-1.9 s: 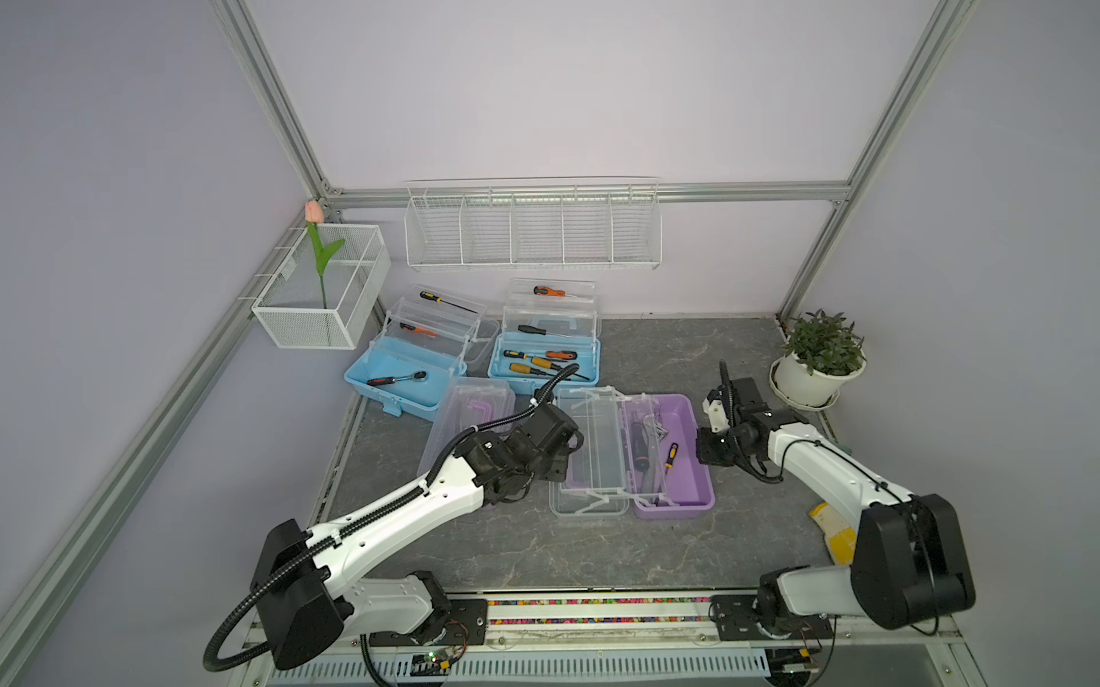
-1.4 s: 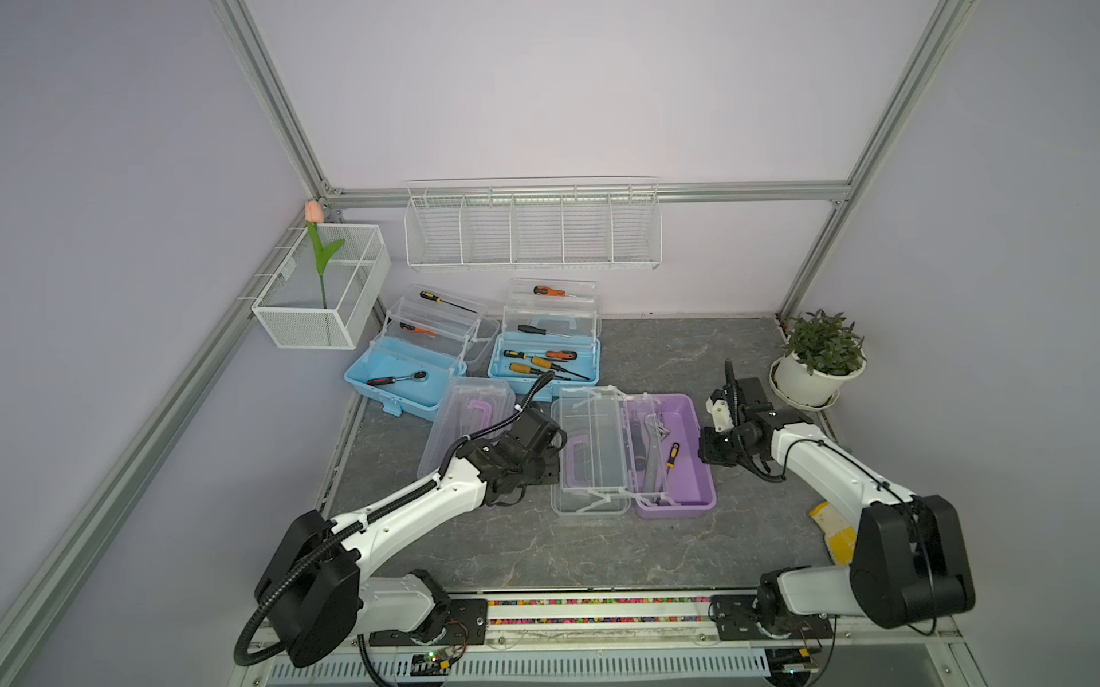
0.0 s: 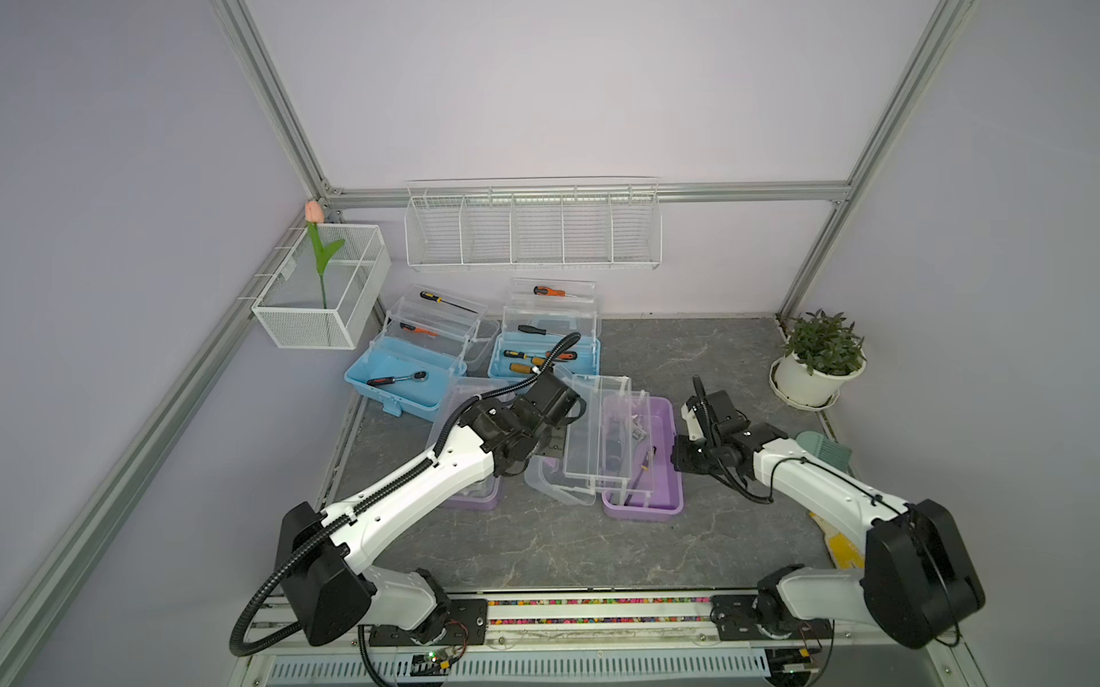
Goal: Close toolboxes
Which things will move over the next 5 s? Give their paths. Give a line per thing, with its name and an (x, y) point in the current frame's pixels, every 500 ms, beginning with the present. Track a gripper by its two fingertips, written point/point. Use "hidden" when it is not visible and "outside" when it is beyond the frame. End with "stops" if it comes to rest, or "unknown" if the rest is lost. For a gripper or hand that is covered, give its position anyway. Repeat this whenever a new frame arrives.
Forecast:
robot's left gripper: (544, 431)/(547, 431) (563, 428)/(574, 430) (588, 421)/(606, 426) (626, 421)/(644, 426) (646, 421)/(664, 426) (650, 420)/(675, 429) (586, 398)/(613, 404) (609, 426)/(631, 431) (603, 418)/(647, 431) (599, 427)/(637, 437) (580, 437)/(616, 442)
robot's right gripper: (672, 459)/(676, 460) (665, 456)/(670, 457) (661, 454)/(668, 455) (667, 447)/(683, 450) (681, 442)/(697, 445) (684, 444)/(700, 446) (680, 444)/(696, 447) (693, 445)/(710, 449) (697, 446)/(715, 452) (692, 450)/(711, 456) (670, 465)/(686, 474)

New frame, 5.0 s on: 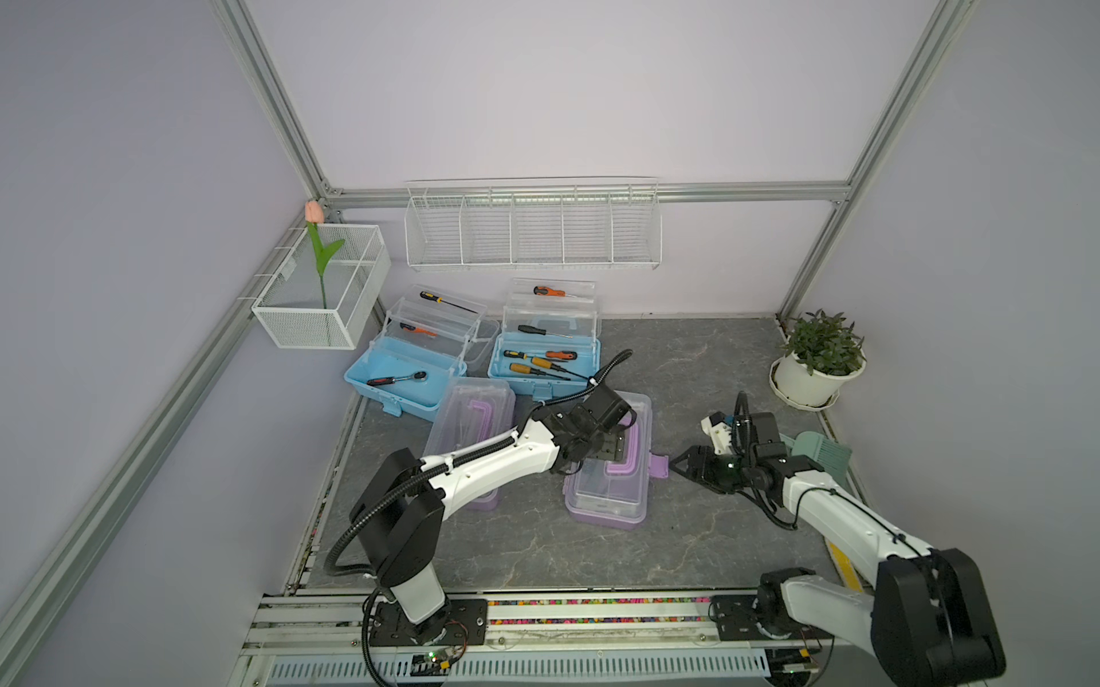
robot's right gripper: (670, 465)/(686, 474) (654, 470)/(667, 476) (661, 468)/(666, 470) (662, 466)/(673, 470) (656, 470)/(662, 473) (664, 467)/(668, 468) (653, 458)/(664, 462) (653, 453)/(661, 457) (649, 453)/(653, 454) (646, 458)/(648, 459) (666, 448)/(668, 449)

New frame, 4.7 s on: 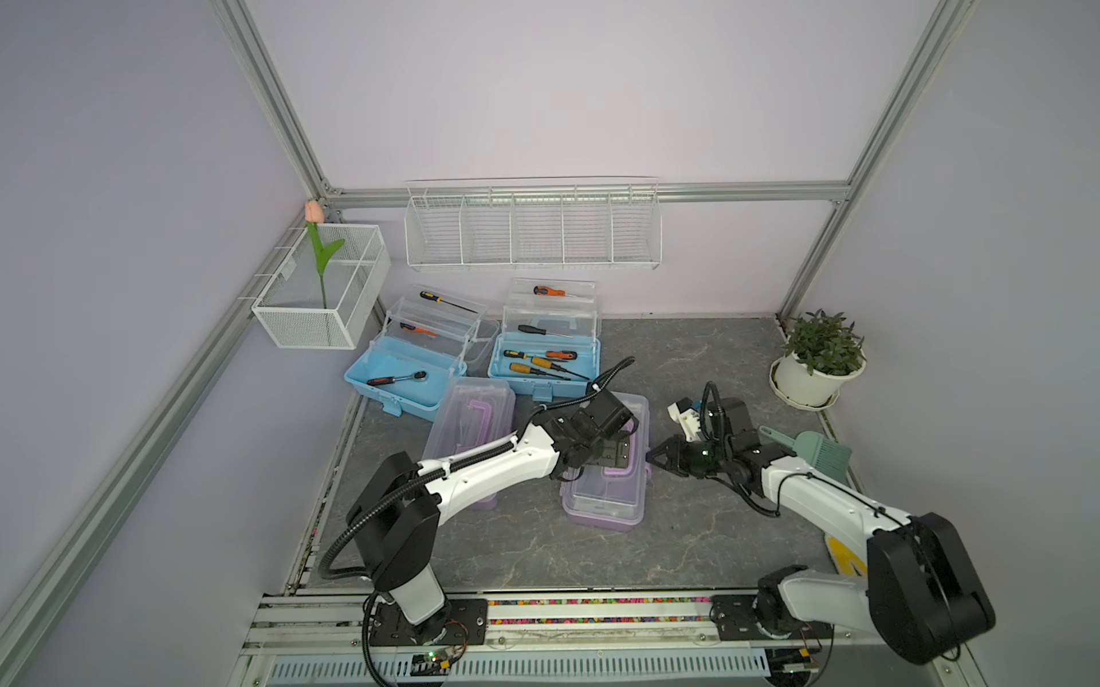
purple toolbox with clear lid: (607, 460) (608, 460) (609, 460) (612, 460) (623, 462) (626, 461) (644, 453) (679, 404) (717, 343) stops
purple toolbox with clear lid: (466, 441) (466, 441) (466, 441) (466, 441) (466, 441) (466, 441) (466, 441) (466, 441) (466, 441) (468, 441) (489, 444)
robot's left gripper: (578, 444)/(623, 449) (578, 444)/(623, 449) (581, 444)/(624, 449) (584, 442)/(626, 447) (598, 414)/(646, 424) (510, 417)/(559, 421) (498, 435)/(544, 436) (500, 438)/(544, 438) (491, 440)/(535, 438) (465, 410)/(513, 404) (474, 426)/(508, 424)
robot's right gripper: (645, 458)/(647, 459) (675, 457)/(677, 458) (651, 468)/(653, 469) (651, 470)/(654, 471) (665, 456)/(694, 457) (645, 452)/(681, 451) (655, 442)/(672, 442) (713, 378)/(729, 378) (735, 329)/(750, 327) (725, 342)/(762, 340) (689, 403)/(728, 404)

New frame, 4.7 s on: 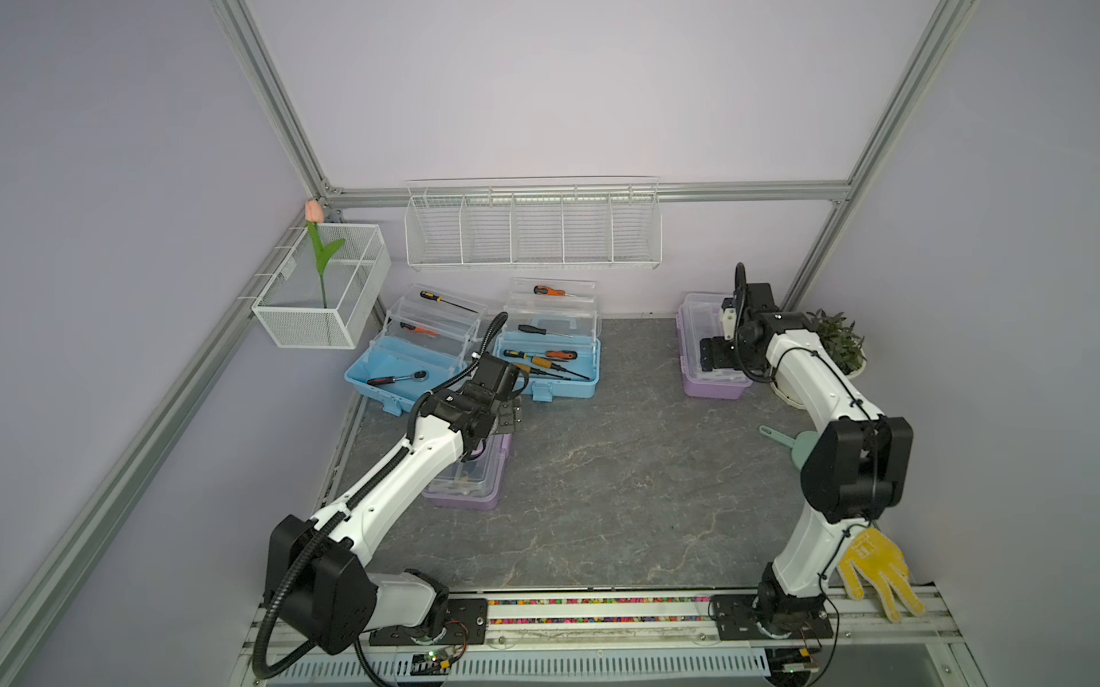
purple toolbox with clear lid: (469, 441) (502, 446) (535, 451) (560, 451) (581, 448) (581, 448) (586, 448) (646, 438) (651, 404) (655, 369) (658, 342)
robot's left gripper: (467, 416)/(509, 413) (479, 435)/(511, 434) (535, 442)/(562, 441) (595, 435)/(626, 435) (522, 409)/(564, 405) (500, 445)/(541, 439) (499, 443)/(540, 437) stops
robot's right gripper: (704, 362)/(743, 361) (687, 413)/(725, 416) (685, 429)/(720, 432) (677, 452)/(711, 453) (620, 452)/(651, 444) (593, 441)/(620, 433) (603, 438)/(620, 433) (665, 430)/(682, 429) (665, 375)/(681, 376) (660, 334)/(675, 335) (674, 334)/(700, 337)

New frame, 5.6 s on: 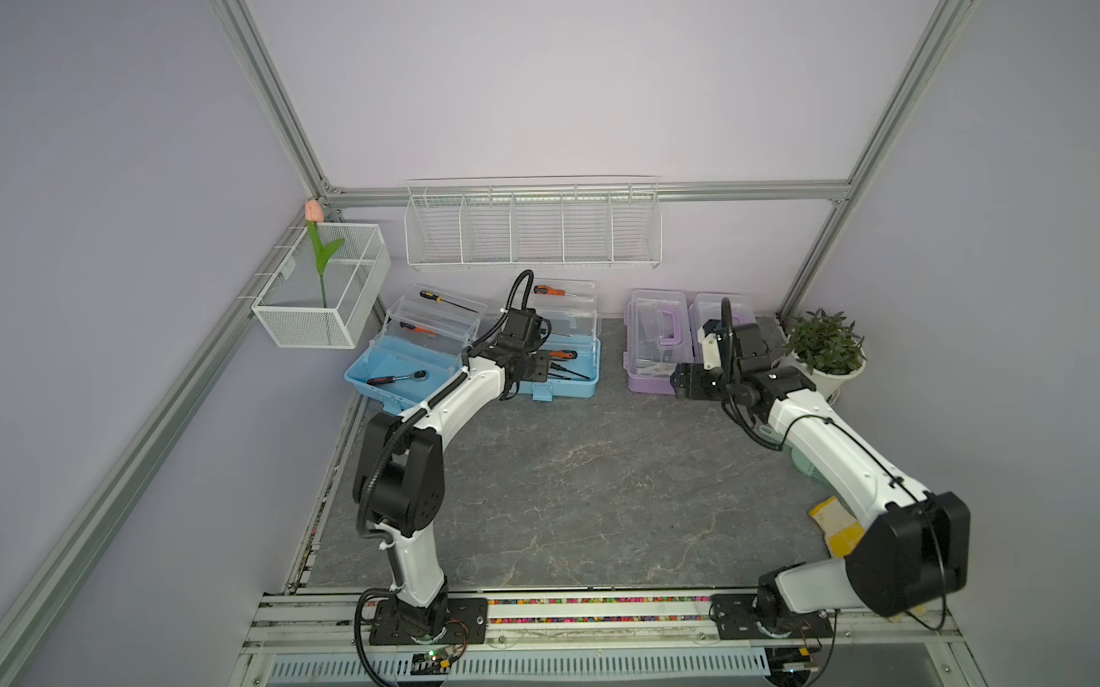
blue toolbox with clear lid: (547, 345) (547, 349) (547, 397) (550, 419) (557, 423) (557, 423) (557, 423) (559, 418) stops
robot's left gripper: (524, 364)/(544, 366) (530, 377)/(539, 378) (550, 434)/(561, 435) (602, 462)/(614, 463) (649, 432)/(663, 432) (605, 405)/(629, 408) (482, 477)/(509, 472) (506, 484)/(524, 479) (579, 487)/(598, 486) (553, 454)/(579, 453) (500, 461)/(526, 457)
robot's right gripper: (673, 379)/(707, 381) (672, 430)/(708, 429) (691, 475)/(727, 476) (672, 493)/(702, 494) (668, 485)/(694, 488) (647, 483)/(674, 484) (649, 471)/(676, 472) (665, 470)/(693, 472) (691, 467)/(719, 473) (635, 446)/(661, 445) (622, 443)/(633, 441)

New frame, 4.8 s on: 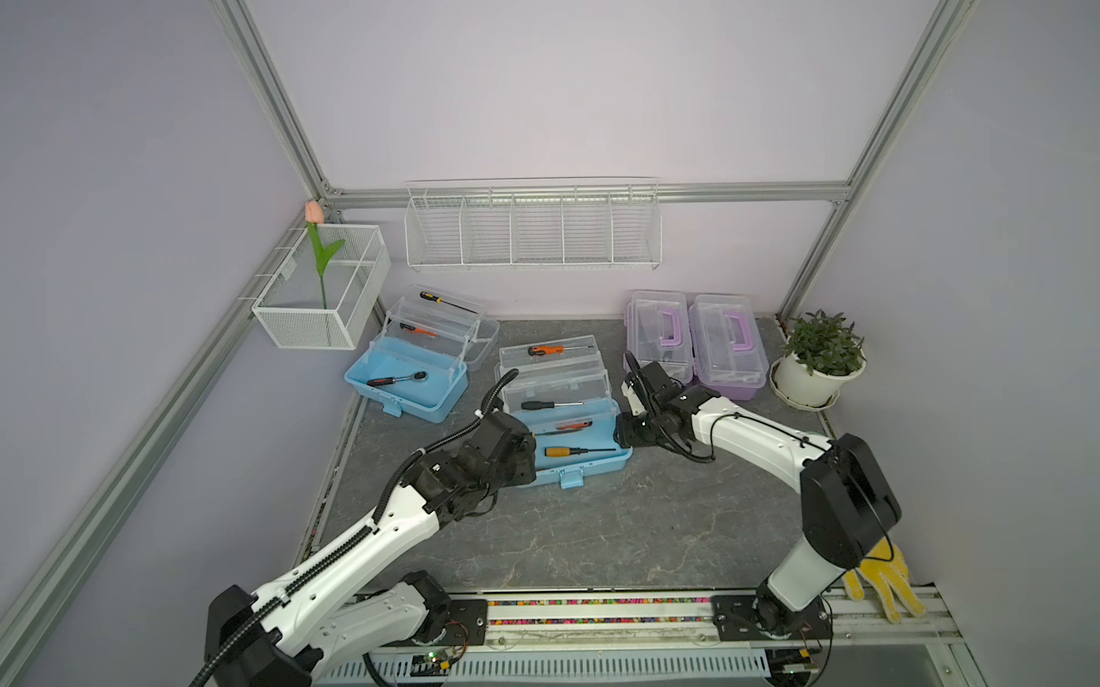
blue toolbox with clear lid: (562, 412) (569, 419) (586, 420) (595, 427) (592, 442) (606, 465) (611, 476) (604, 475) (599, 470) (592, 463) (583, 455)
robot's left gripper: (507, 459)/(533, 455) (498, 463)/(526, 459) (499, 455)/(529, 452) (506, 453)/(535, 451) (501, 454)/(531, 452) (474, 446)/(503, 439) (505, 480)/(526, 472) (516, 496)/(532, 489) (522, 500)/(525, 499) (511, 478)/(514, 477) (502, 455)/(505, 455)
robot's right gripper: (615, 437)/(634, 435) (640, 439)/(643, 438) (669, 429)/(702, 422) (649, 454)/(681, 460) (651, 455)/(666, 458) (674, 453)/(678, 453) (668, 447)/(675, 447) (660, 441)/(666, 441) (659, 438)/(664, 438) (653, 431)/(670, 434) (648, 435)/(658, 437)

